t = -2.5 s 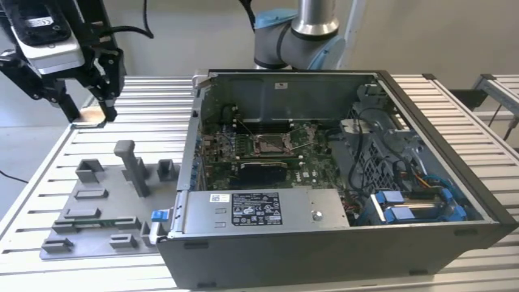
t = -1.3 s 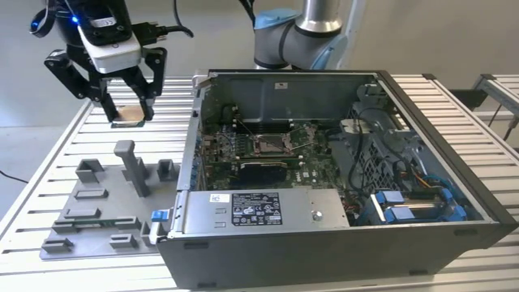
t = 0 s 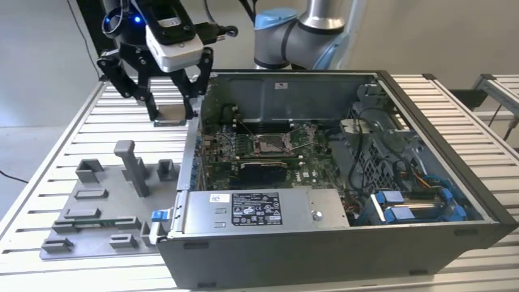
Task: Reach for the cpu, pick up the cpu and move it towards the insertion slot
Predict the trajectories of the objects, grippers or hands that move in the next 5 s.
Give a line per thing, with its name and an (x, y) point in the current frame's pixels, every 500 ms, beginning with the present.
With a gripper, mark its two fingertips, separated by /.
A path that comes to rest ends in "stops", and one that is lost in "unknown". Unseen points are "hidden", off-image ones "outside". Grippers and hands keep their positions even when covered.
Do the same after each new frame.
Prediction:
square metal-topped CPU: (170, 115) (185, 115) (199, 115) (214, 114) (229, 113) (244, 113) (259, 113) (273, 112) (279, 112) stops
black two-finger gripper: (154, 118)/(190, 117) (168, 118)/(204, 117) (182, 118)/(218, 117) (196, 117)/(231, 117) (212, 116)/(247, 116) (227, 116)/(262, 116) (242, 116)/(277, 115) (256, 115)/(290, 115) (263, 115)/(296, 115) stops

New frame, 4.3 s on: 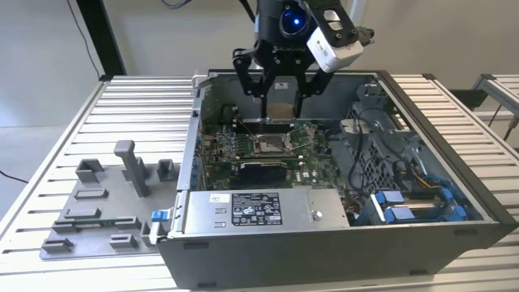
square metal-topped CPU: (281, 112) (281, 112) (280, 109) (280, 105) (280, 98) (279, 91) (279, 86) (279, 81) (281, 76) (283, 73) (283, 72)
black two-finger gripper: (264, 115)/(298, 115) (264, 115)/(298, 115) (264, 112)/(297, 112) (264, 108)/(296, 108) (264, 101)/(295, 101) (264, 94)/(294, 94) (264, 89)/(294, 89) (265, 84)/(294, 84) (267, 80)/(295, 80) (269, 76)/(297, 76) (269, 75)/(297, 75)

